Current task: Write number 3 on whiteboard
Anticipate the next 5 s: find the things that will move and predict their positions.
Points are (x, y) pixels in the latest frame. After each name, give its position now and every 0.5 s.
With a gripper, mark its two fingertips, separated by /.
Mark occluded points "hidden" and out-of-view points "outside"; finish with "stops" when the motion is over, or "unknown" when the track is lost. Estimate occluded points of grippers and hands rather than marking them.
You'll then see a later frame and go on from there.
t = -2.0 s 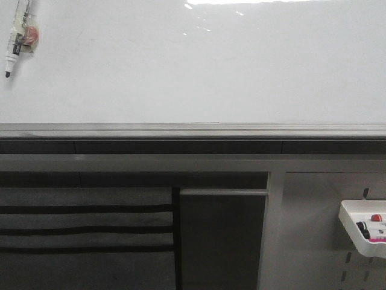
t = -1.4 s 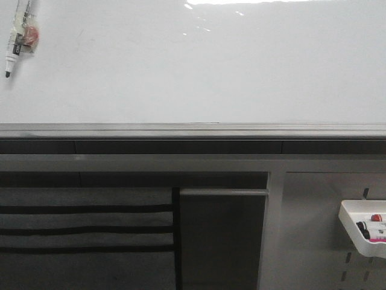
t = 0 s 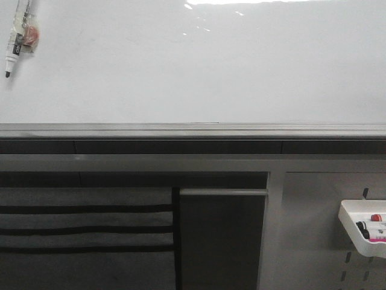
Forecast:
black-tipped marker with taped red magnet: (18, 34) (18, 34) (18, 34) (18, 34) (18, 34) (18, 34) (17, 32) (14, 23) (11, 14) (16, 8) (56, 10)
left gripper: outside outside outside outside outside outside (12, 51)/(3, 13) (11, 43)/(6, 9) (10, 36)/(10, 6) (16, 33)/(19, 6) (49, 48)/(49, 19)

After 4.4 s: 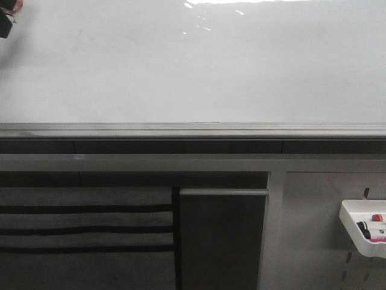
black-tipped marker with taped red magnet: (8, 7) (48, 9) (87, 12) (118, 13) (119, 10) (119, 9) (119, 10) (118, 10) (118, 11) (120, 7) (241, 3)
left gripper: (9, 30)/(13, 4) (42, 45)/(43, 17) (76, 60)/(74, 30) (103, 71)/(98, 39) (103, 67)/(99, 37) (104, 65)/(100, 35) (103, 66)/(100, 36) (103, 67)/(99, 37) (102, 68)/(98, 37) (96, 66)/(101, 31) outside

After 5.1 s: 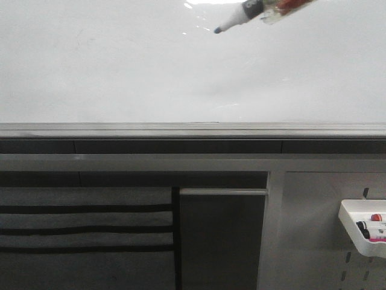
black-tipped marker with taped red magnet: (271, 2) (260, 2) (248, 1) (235, 16) (225, 34) (206, 35) (180, 10) (192, 2) (158, 1) (106, 1) (130, 0)
left gripper: outside outside outside outside outside outside outside outside (75, 17)/(87, 0) (142, 19)/(133, 0) (147, 19)/(141, 0)
right gripper: outside outside outside (258, 11)/(248, 4) (242, 29)/(233, 18) (233, 40)/(223, 28) outside outside outside outside outside

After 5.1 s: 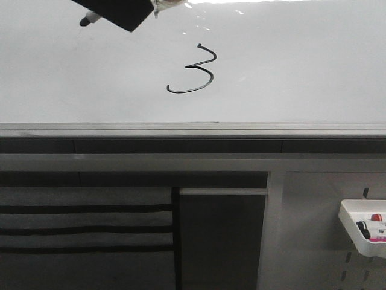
black-tipped marker with taped red magnet: (139, 0) (139, 0) (105, 9) (21, 30) (27, 33) (26, 37) stops
left gripper: (144, 19)/(140, 0) (144, 20)/(140, 0) (111, 31)/(109, 9) (28, 58)/(32, 31) (36, 56)/(48, 36) (46, 55)/(48, 32) outside outside outside outside outside

